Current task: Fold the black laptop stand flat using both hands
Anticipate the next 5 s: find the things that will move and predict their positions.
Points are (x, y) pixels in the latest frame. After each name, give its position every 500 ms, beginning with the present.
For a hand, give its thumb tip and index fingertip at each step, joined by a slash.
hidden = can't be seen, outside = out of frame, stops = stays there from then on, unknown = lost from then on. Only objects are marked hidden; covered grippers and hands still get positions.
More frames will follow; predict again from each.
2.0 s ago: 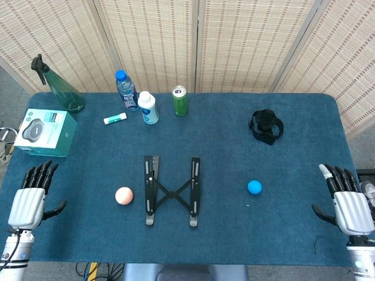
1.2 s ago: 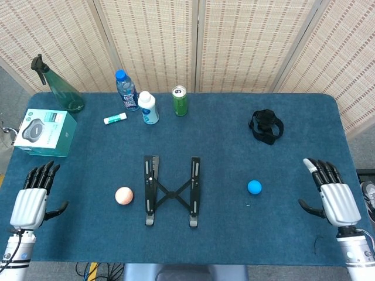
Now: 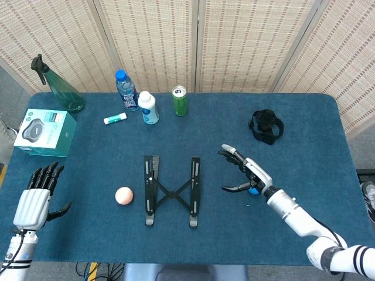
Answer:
left robot hand: (71, 203)/(64, 166) (72, 203)/(65, 166) (73, 203)/(67, 166) (75, 203)/(69, 166) (76, 203)/(71, 167) (76, 204)/(70, 167) (76, 204)/(70, 167) (75, 205)/(70, 168) (76, 205)/(71, 168) (77, 205)/(73, 168) (88, 205)/(87, 167)
right robot hand: (222, 188)/(223, 146) (206, 183)/(206, 144) (200, 188)/(197, 150) (209, 210)/(195, 166) (221, 240)/(196, 190) (221, 248)/(195, 197) (214, 237)/(193, 188) (204, 237)/(182, 191) (203, 241)/(182, 199) (205, 241)/(183, 200) (215, 230)/(193, 183)

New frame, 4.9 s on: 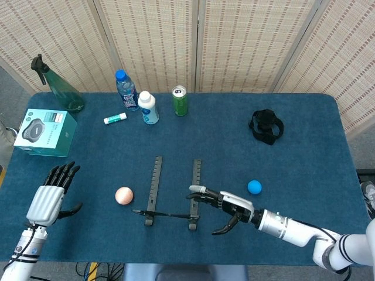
left robot hand: (82, 204)/(80, 166) (110, 211)/(115, 172) (128, 217)/(139, 179) (134, 225)/(145, 188) (135, 232)/(148, 194) (134, 229)/(146, 191) (120, 210)/(126, 170) (98, 197)/(99, 160) (90, 195)/(91, 160) (88, 193)/(88, 158) (98, 187)/(104, 153)
right robot hand: (212, 234)/(190, 187) (225, 217)/(208, 165) (232, 208)/(219, 154) (234, 209)/(221, 155) (234, 209)/(222, 156) (235, 209)/(223, 157) (236, 213)/(222, 162) (220, 221)/(201, 174) (200, 225)/(181, 180) (193, 206)/(182, 159) (204, 183)/(199, 135)

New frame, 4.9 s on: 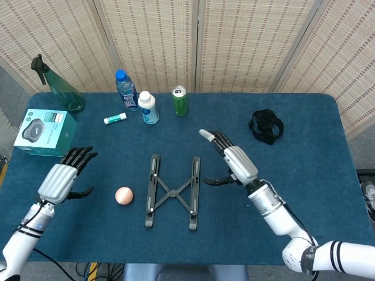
left robot hand: (93, 188)/(97, 154) (118, 182)/(130, 151) (139, 178)/(158, 150) (144, 183)/(161, 155) (145, 187)/(162, 158) (146, 188)/(163, 159) (148, 188)/(166, 160) stops
right robot hand: (203, 180)/(200, 131) (208, 193)/(193, 152) (213, 202)/(188, 169) (214, 199)/(188, 172) (212, 195)/(187, 169) (210, 192)/(186, 167) (206, 192)/(182, 171) (201, 193)/(178, 177) (200, 195)/(174, 180) (198, 194)/(171, 180) (194, 192)/(167, 178)

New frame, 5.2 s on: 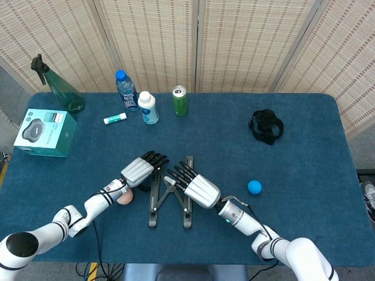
left robot hand: (152, 188)/(169, 160) (155, 189)/(172, 162) (153, 187)/(170, 159) (139, 176)/(153, 145) (128, 168)/(139, 135) (123, 165)/(133, 132) (120, 165)/(130, 132) stops
right robot hand: (193, 192)/(165, 177) (188, 191)/(161, 175) (188, 191)/(160, 175) (190, 199)/(157, 182) (193, 203)/(155, 193) (189, 199)/(155, 197) (187, 198)/(153, 197) (186, 198)/(150, 196) (186, 198)/(149, 196) (184, 198)/(148, 196) (181, 197)/(147, 195)

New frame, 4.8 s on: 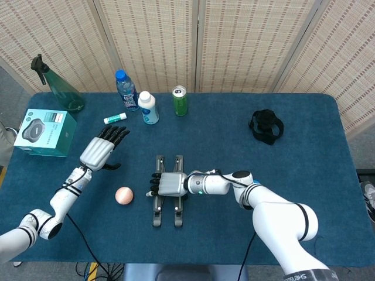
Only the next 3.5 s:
left robot hand: (121, 164)/(129, 131) (120, 165)/(129, 132) (120, 165)/(129, 131) (116, 163)/(124, 129) (99, 163)/(102, 128) (70, 172)/(65, 135) (52, 186)/(41, 149) (58, 193)/(48, 155)
right robot hand: (182, 197)/(146, 195) (178, 197)/(148, 195) (178, 193)/(144, 188) (187, 183)/(153, 171) (227, 168)/(201, 142) (277, 169)/(265, 132) (298, 185)/(293, 144) (305, 196)/(304, 155)

